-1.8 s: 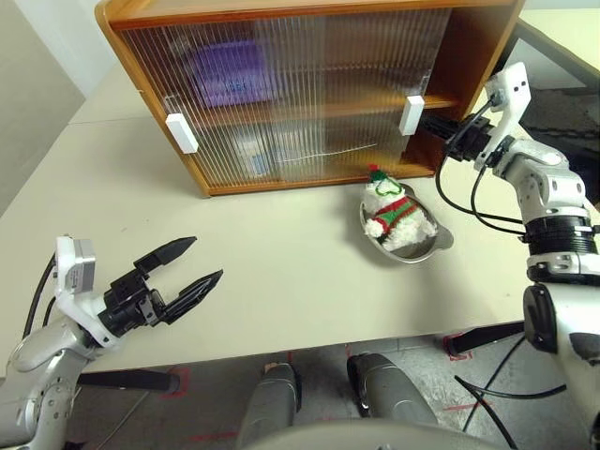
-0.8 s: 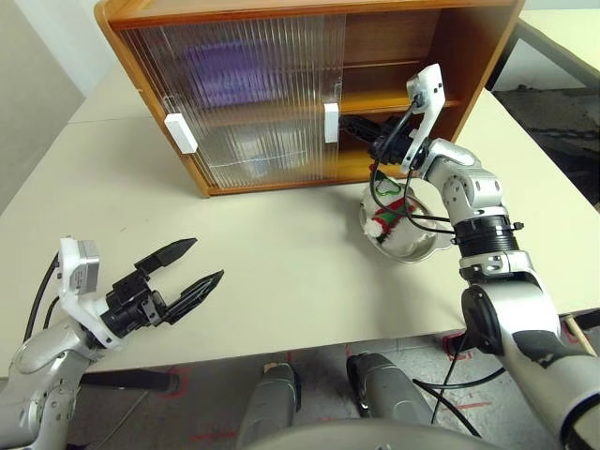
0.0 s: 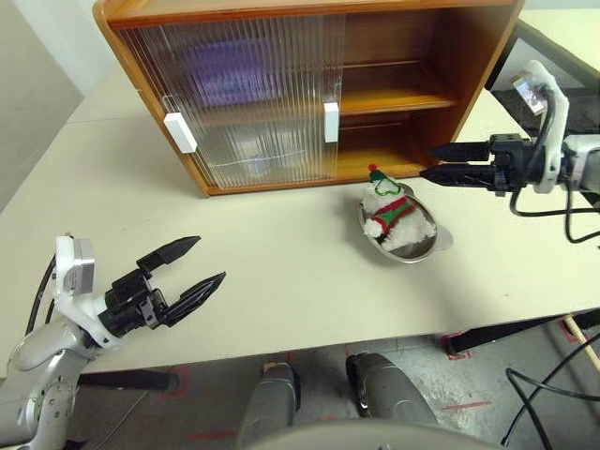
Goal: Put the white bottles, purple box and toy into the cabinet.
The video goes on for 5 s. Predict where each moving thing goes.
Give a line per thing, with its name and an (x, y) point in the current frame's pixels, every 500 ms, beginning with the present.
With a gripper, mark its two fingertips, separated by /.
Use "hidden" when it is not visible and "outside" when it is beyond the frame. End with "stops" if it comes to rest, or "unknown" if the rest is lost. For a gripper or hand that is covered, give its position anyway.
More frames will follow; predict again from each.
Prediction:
white plush toy in red and green outfit: (397, 214) (397, 214) (397, 214) (404, 213) (407, 159) (410, 94) (412, 56) (400, 56) (396, 62) (392, 69) (390, 69)
left gripper: (201, 237)/(226, 273) (200, 224)/(227, 262) (195, 213)/(224, 252) (192, 209)/(222, 248) (191, 207)/(222, 245) (190, 207)/(221, 245) stops
right gripper: (429, 152)/(419, 173) (415, 179)/(399, 201) (403, 193)/(383, 215) (397, 195)/(387, 207) (398, 143)/(395, 148) (407, 78)/(404, 83) (415, 40)/(413, 44) (409, 37)/(400, 42) (424, 53)/(409, 68) (453, 145)/(444, 157) (456, 221)/(453, 225)

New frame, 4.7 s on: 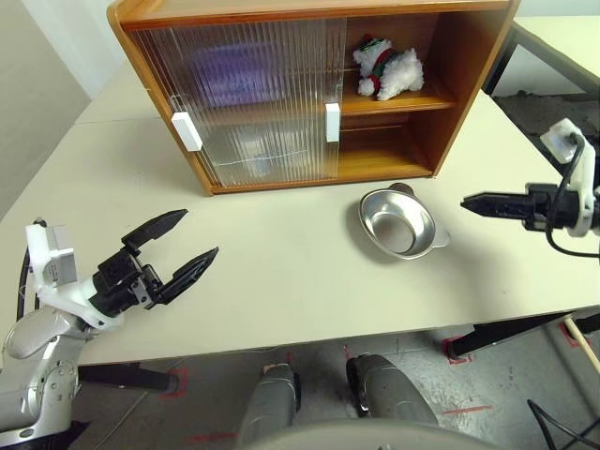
steel bowl with ear tabs: (400, 224) (403, 226) (399, 228) (386, 222) (376, 196) (379, 168) (385, 146) (385, 139) stops
left gripper: (187, 211)/(218, 247) (188, 212)/(218, 248) (188, 212)/(218, 248) (188, 210)/(218, 248) (187, 209)/(217, 247) (188, 208)/(218, 246) (190, 206)/(220, 244) (193, 202)/(223, 241) (199, 199)/(228, 237) stops
right gripper: (464, 198)/(460, 204) (450, 236)/(448, 240) (434, 243)/(433, 246) (424, 231)/(423, 233) (409, 204)/(408, 207) (404, 179)/(403, 182) (402, 161)/(401, 164) (398, 155)/(397, 157) (394, 152)/(394, 156) (385, 161)/(383, 165) (374, 179)/(373, 182)

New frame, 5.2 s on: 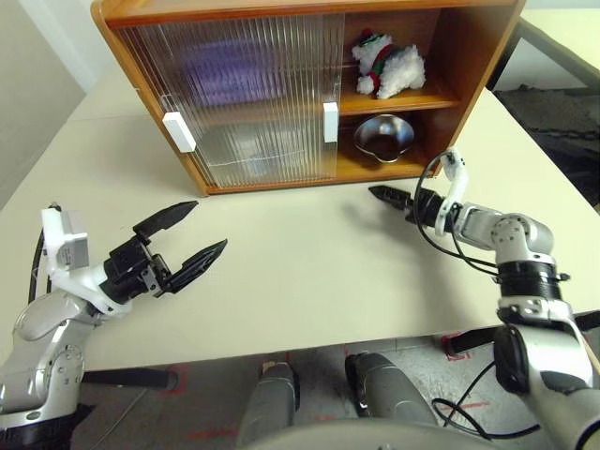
ribbed glass sliding door with white handle: (256, 99) (256, 99) (256, 99) (258, 99) (268, 98) (287, 96) (306, 95) (338, 94) (374, 91) (380, 89) (378, 89)
right gripper: (370, 187)/(368, 189) (331, 166)/(330, 169) (307, 140)/(306, 142) (303, 125)/(302, 127) (312, 119)/(311, 121) (329, 117)/(328, 120) (345, 115)/(344, 118) (372, 112)/(371, 114) (405, 107)/(403, 110) (417, 103)/(415, 106) (407, 108)/(405, 110)

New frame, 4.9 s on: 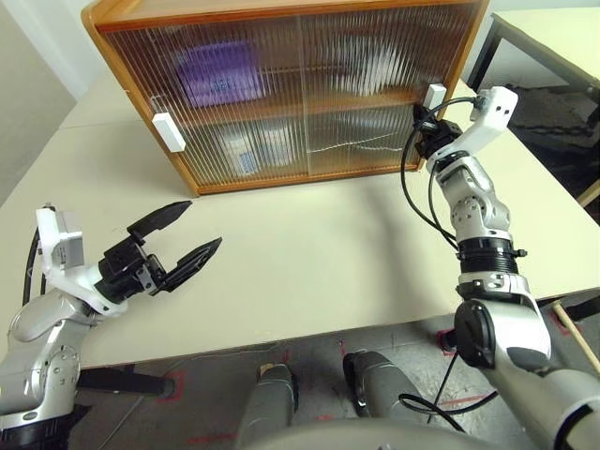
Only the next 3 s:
ribbed glass sliding door with white handle: (378, 89) (381, 90) (390, 91) (398, 89) stops
left gripper: (192, 202)/(221, 238) (187, 210)/(217, 245) (134, 228)/(175, 249) (38, 236)/(97, 232) (43, 225)/(102, 219) (33, 212)/(94, 206) (28, 210)/(91, 202)
right gripper: (415, 104)/(413, 107) (373, 122)/(371, 124) (392, 155)/(389, 157) (476, 176)/(450, 183) (503, 164)/(478, 168) (510, 147)/(484, 153) (509, 137)/(482, 145)

